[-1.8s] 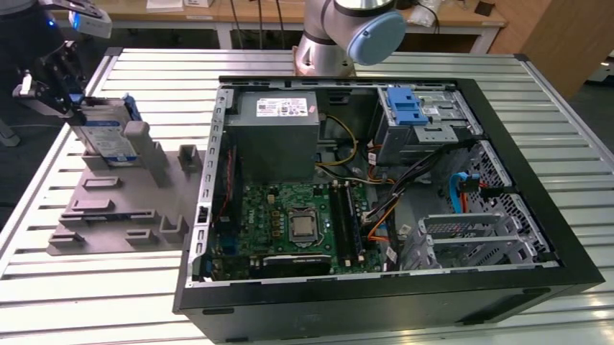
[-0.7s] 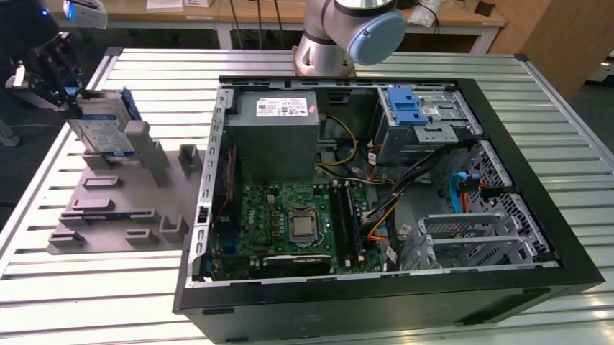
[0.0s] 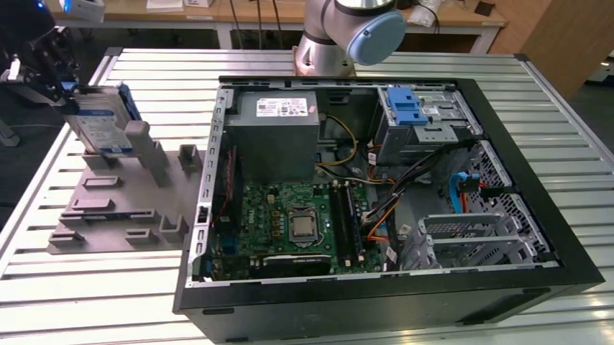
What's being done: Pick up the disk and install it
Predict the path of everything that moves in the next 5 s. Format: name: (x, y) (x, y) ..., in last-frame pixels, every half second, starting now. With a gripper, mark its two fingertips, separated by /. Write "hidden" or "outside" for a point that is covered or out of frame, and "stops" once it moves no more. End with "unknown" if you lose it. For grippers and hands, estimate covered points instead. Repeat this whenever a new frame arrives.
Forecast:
hard disk in blue caddy: (106, 123) (106, 122) (106, 121) (105, 120) (103, 118) (102, 116) (101, 114) (100, 112) (99, 110) stops
gripper: (80, 101)/(73, 113) (80, 100)/(73, 112) (79, 100)/(72, 111) (79, 99)/(72, 110) (77, 97)/(70, 109) (76, 95)/(69, 106) (75, 93)/(67, 104) (74, 91)/(66, 102) (72, 89)/(65, 101) (71, 87)/(63, 98) (70, 85)/(62, 96)

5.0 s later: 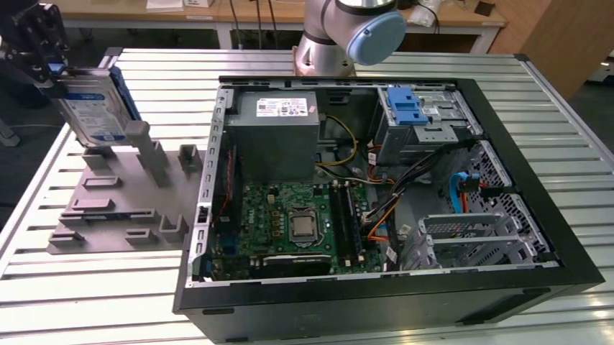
hard disk in blue caddy: (97, 107) (96, 105) (95, 103) (94, 101) (93, 100) (92, 98) (90, 96) (89, 95) (88, 93) stops
gripper: (70, 85)/(62, 96) (69, 83)/(61, 95) (67, 81)/(60, 93) (66, 79)/(58, 91) (65, 77)/(57, 88) (63, 75)/(55, 86) (62, 72)/(53, 84) (61, 71)/(52, 82) (60, 69)/(52, 81) stops

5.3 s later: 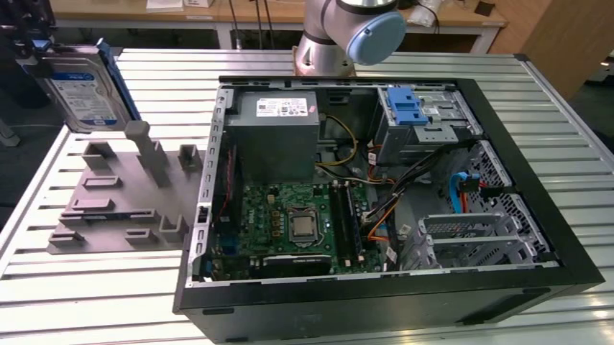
hard disk in blue caddy: (85, 88) (84, 86) (82, 83) (80, 81) (78, 78) (77, 75) (75, 72) (73, 69) (71, 66) (69, 63) (68, 61)
gripper: (57, 65)/(48, 76) (55, 62)/(47, 73) (53, 59)/(45, 70) (51, 56)/(42, 67) (49, 52)/(40, 64) (47, 49)/(38, 60) (45, 46)/(36, 57) (43, 43)/(33, 54) (41, 39)/(31, 50) (39, 36)/(29, 47) (37, 33)/(27, 44)

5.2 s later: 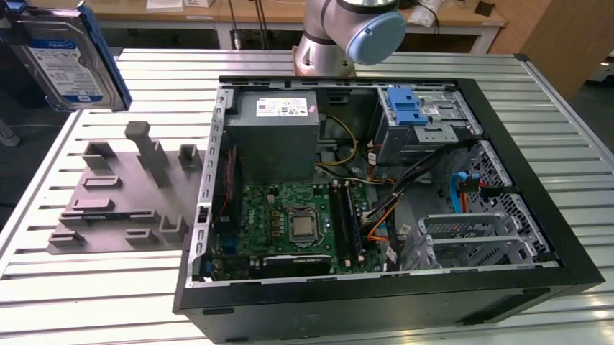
hard disk in blue caddy: (67, 59) (66, 57) (65, 54) (62, 51) (60, 47) (58, 44) (56, 41) (54, 37) (51, 34) (50, 31) (48, 29)
gripper: (36, 32)/(26, 43) (35, 29)/(24, 40) (33, 26)/(22, 37) (31, 23)/(20, 34) (28, 18)/(17, 29) (24, 13)/(13, 24) (21, 7)/(9, 18) (17, 1)/(5, 12) outside/(1, 6) outside outside

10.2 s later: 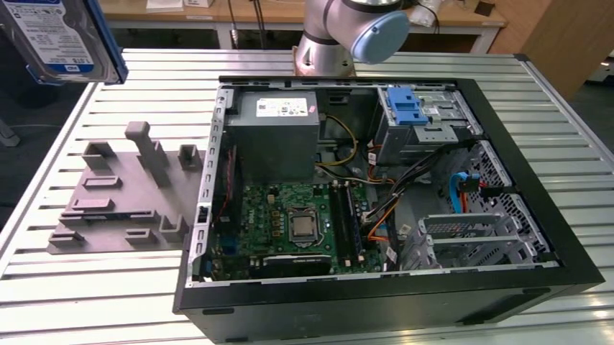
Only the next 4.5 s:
hard disk in blue caddy: (58, 32) (62, 32) (66, 32) (71, 32) (75, 32) (79, 32) (82, 32) (85, 32) (88, 32) (91, 32)

